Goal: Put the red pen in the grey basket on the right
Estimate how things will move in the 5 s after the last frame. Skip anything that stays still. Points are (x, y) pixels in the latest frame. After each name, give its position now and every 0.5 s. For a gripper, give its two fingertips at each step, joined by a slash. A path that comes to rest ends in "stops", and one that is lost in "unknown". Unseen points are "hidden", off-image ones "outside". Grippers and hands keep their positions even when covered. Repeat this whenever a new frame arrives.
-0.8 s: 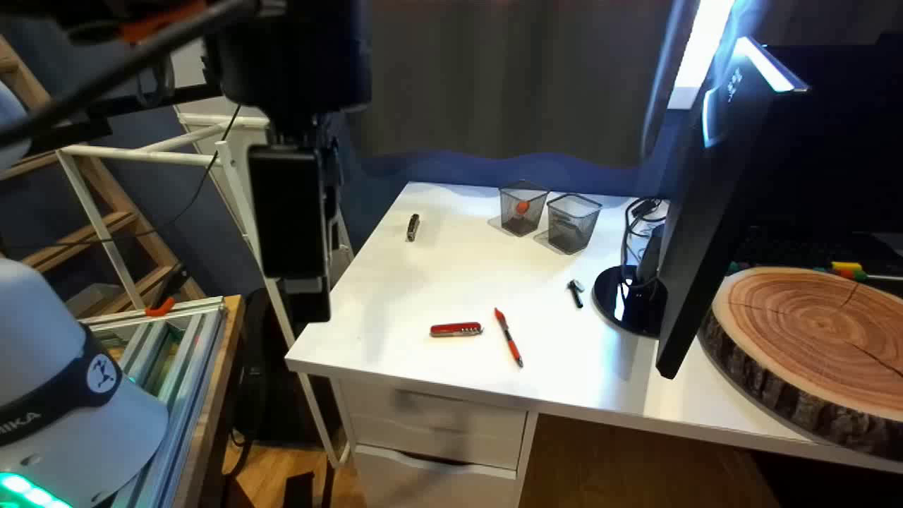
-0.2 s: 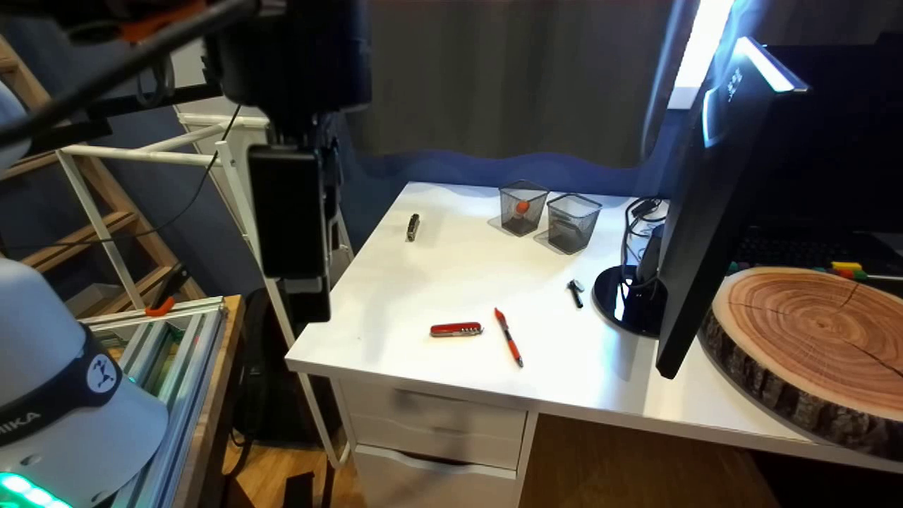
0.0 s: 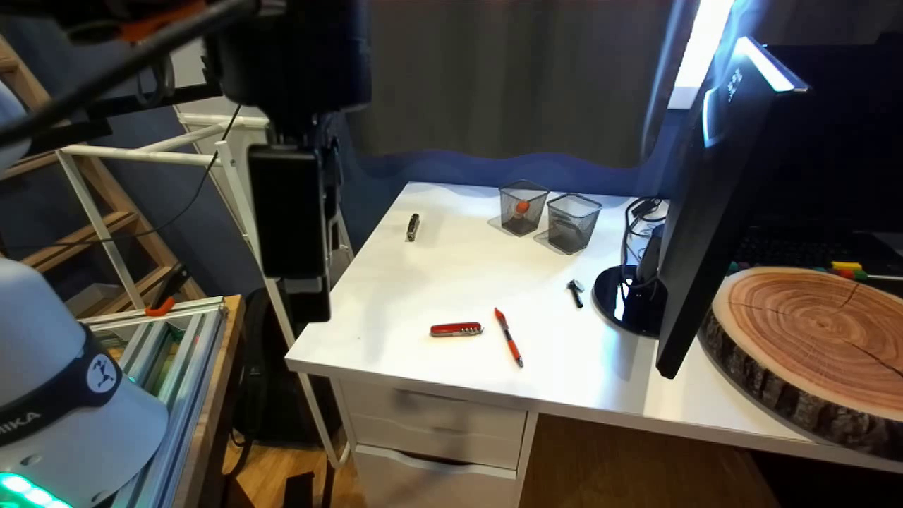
red pen: (508, 337) (508, 337) (508, 337) (508, 337) (508, 337) (508, 337) (508, 337) (509, 337) (514, 337) (522, 331) (554, 255)
gripper: (314, 320)/(328, 254) (446, 286)/(412, 241) (553, 258)/(496, 236) (536, 281)/(484, 259) (518, 297)/(466, 277) (544, 357)/(487, 343) (552, 335)/(497, 330) (544, 329)/(496, 328) (530, 340)/(507, 339) (525, 333)/(519, 333) (563, 247)/(557, 249)

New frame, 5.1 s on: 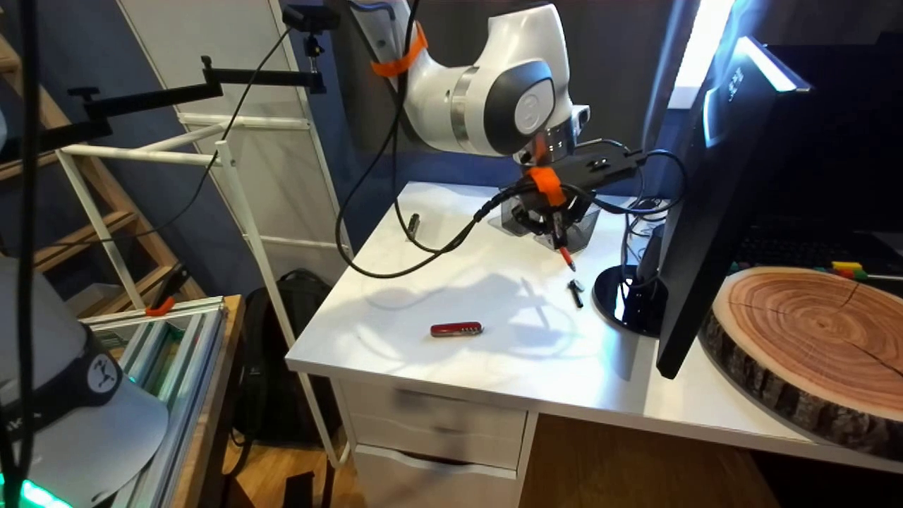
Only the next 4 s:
red pen: (559, 244) (573, 193) (559, 130) (543, 143) (522, 147) (501, 151) (526, 161) (527, 153) (519, 149)
gripper: (564, 245)/(558, 247) (574, 222)/(569, 224) (565, 133)/(561, 136) (548, 144)/(543, 146) (521, 149)/(517, 150) (502, 157)/(498, 157) (531, 167)/(528, 169) (533, 155)/(529, 156) (522, 149)/(518, 151)

